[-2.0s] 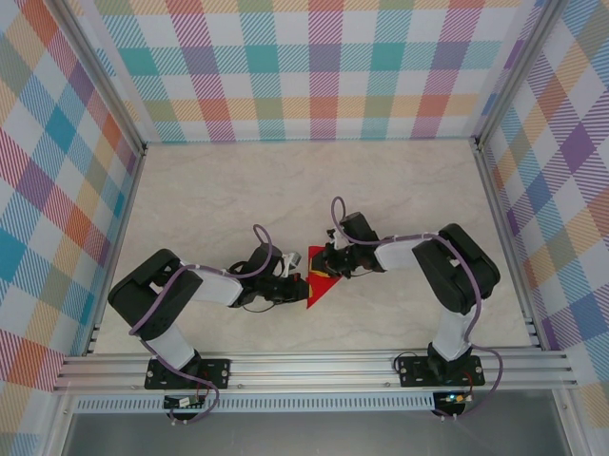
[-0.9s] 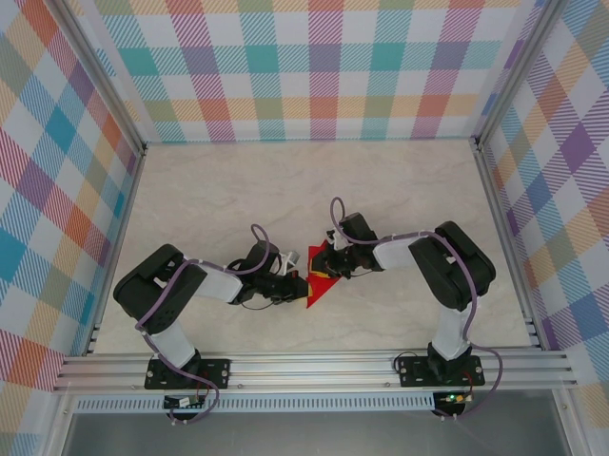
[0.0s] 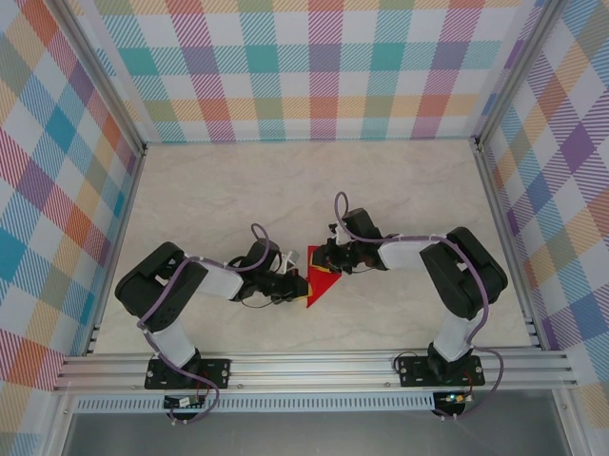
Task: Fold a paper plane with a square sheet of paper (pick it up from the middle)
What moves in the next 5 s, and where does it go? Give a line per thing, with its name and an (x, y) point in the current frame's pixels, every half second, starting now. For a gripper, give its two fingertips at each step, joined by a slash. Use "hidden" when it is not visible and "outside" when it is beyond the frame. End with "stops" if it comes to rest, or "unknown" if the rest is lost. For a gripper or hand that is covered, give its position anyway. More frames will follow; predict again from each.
robot's left gripper: (311, 294)/(311, 294) (311, 294)/(311, 294) (311, 294)/(311, 294) (304, 295)/(307, 294) (294, 290)/(299, 289) (315, 289)/(319, 288) (314, 295)/(317, 295) (314, 298)/(317, 297) (314, 303)/(317, 303) (312, 308)/(314, 308) (300, 314)/(302, 314)

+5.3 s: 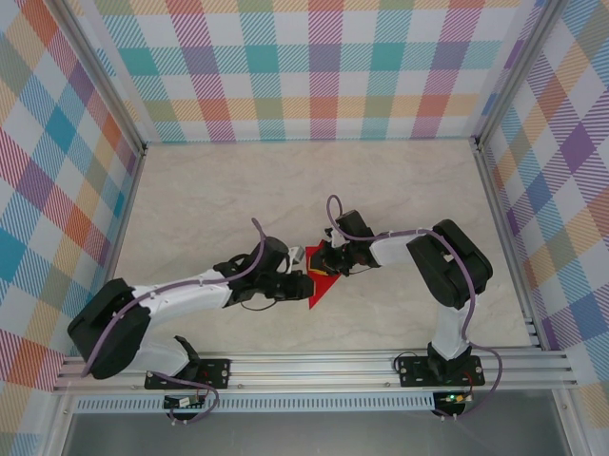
robot's left gripper: (310, 291)/(314, 291) (316, 296)/(319, 296) (313, 301)/(315, 300) (311, 307)/(313, 307) (302, 300)/(305, 299) (313, 288)/(315, 287) stops
robot's right gripper: (310, 268)/(312, 270) (310, 268)/(312, 269) (310, 268)/(312, 269) (309, 268)/(312, 269) (309, 268)/(312, 269) (309, 268)/(312, 269) (311, 266)/(314, 268) (314, 268)/(315, 269) (313, 273)/(314, 274) (317, 264)/(318, 264) (319, 256)/(321, 257)

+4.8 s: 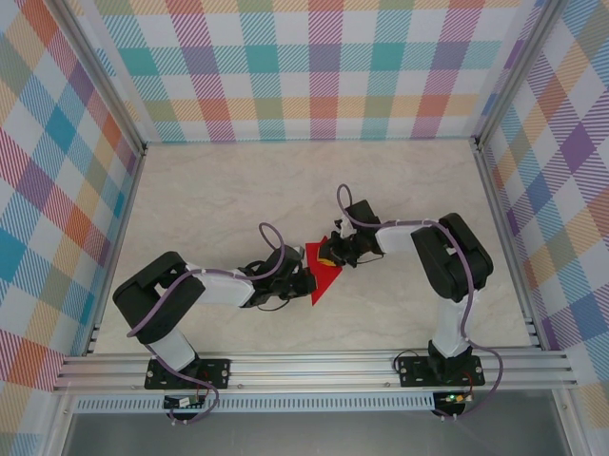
robot's right gripper: (319, 258)/(320, 259) (323, 247)/(325, 249) (328, 238)/(331, 239) (334, 231)/(336, 232) (318, 261)/(320, 262) (323, 251)/(324, 252) (328, 239)/(330, 240) (318, 247)/(320, 247) (313, 281)/(315, 281) (311, 273)/(314, 274) (314, 271)/(316, 272)

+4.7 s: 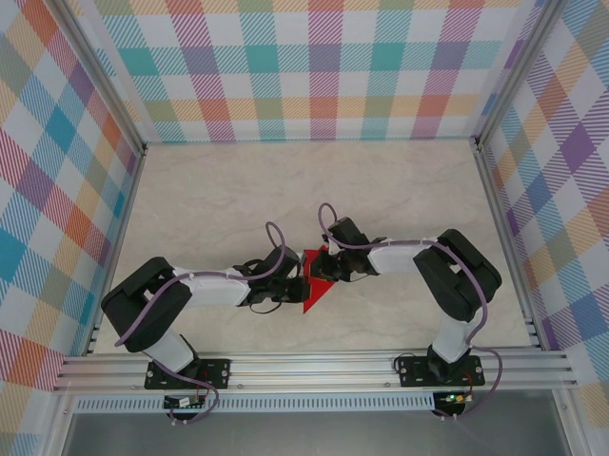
robot's left gripper: (308, 295)/(308, 295) (307, 295)/(307, 295) (308, 295)/(308, 295) (307, 296)/(308, 296) (302, 298)/(307, 298) (311, 273)/(314, 272) (314, 287)/(316, 286) (314, 290)/(318, 288) (313, 289)/(317, 287) (311, 294)/(314, 293) (312, 295)/(315, 294)
robot's right gripper: (311, 275)/(313, 275) (321, 260)/(323, 261) (329, 243)/(331, 244) (315, 250)/(317, 251) (316, 268)/(318, 269) (315, 268)/(317, 269) (315, 267)/(316, 268) (313, 268)/(315, 270) (308, 267)/(311, 268) (315, 276)/(319, 278) (311, 273)/(313, 274)

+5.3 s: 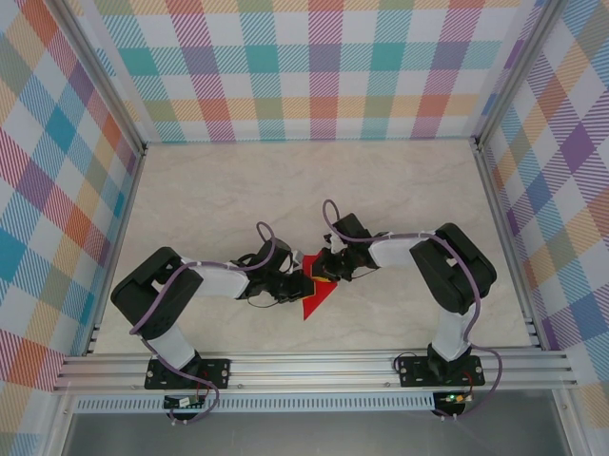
robot's left gripper: (313, 295)/(316, 293) (319, 293)/(322, 292) (312, 303)/(315, 301) (307, 316)/(311, 315) (300, 318)/(304, 317) (288, 282)/(295, 280) (292, 280)/(301, 278) (296, 275)/(308, 273) (296, 280)/(307, 278) stops
robot's right gripper: (311, 277)/(313, 278) (311, 277)/(313, 277) (311, 277)/(313, 277) (311, 277)/(313, 277) (311, 276)/(314, 277) (325, 259)/(333, 262) (341, 279)/(352, 283) (337, 279)/(347, 284) (332, 282)/(342, 288) stops

